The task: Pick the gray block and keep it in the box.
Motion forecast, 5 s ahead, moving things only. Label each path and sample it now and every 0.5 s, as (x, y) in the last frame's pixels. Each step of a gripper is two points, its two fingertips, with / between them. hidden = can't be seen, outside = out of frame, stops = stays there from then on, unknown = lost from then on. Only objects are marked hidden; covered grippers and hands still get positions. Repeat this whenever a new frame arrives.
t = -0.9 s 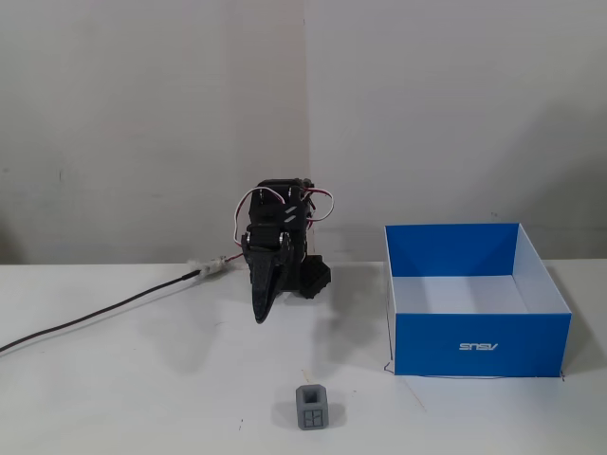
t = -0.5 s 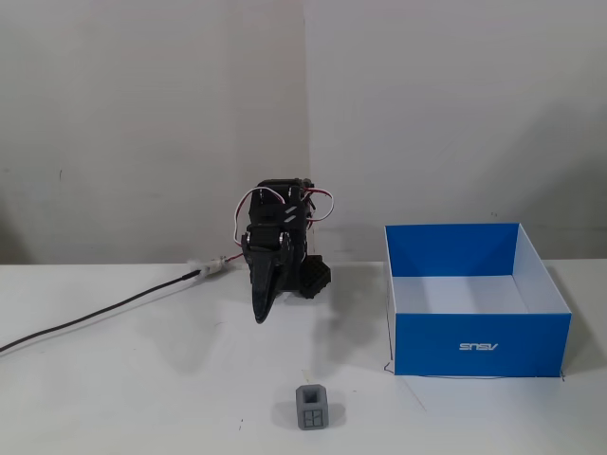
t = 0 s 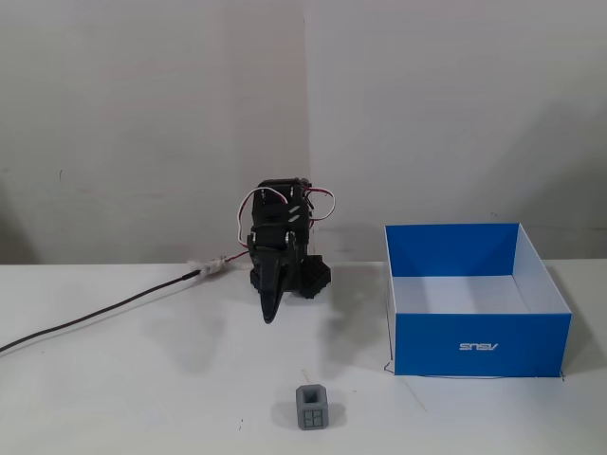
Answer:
gray block: (312, 407) (312, 407) (312, 407) (312, 407) (312, 407) (311, 384) (309, 328) (408, 217) (468, 218) hidden hidden
gripper: (270, 323)/(270, 323) (298, 266)/(298, 266) (307, 325)/(307, 325) (313, 356)/(321, 369) (313, 391)/(322, 414) (313, 402)/(317, 414) (309, 333)/(312, 335) (410, 214)/(425, 202) (458, 229)/(485, 216) (396, 234)/(396, 234) (271, 297)/(271, 297)

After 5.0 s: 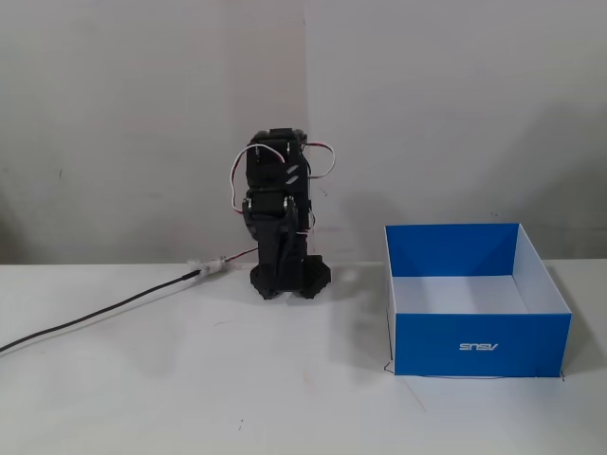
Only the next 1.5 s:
gripper: (271, 297)/(271, 297) (266, 296)/(266, 296) (263, 322)/(263, 322) unknown

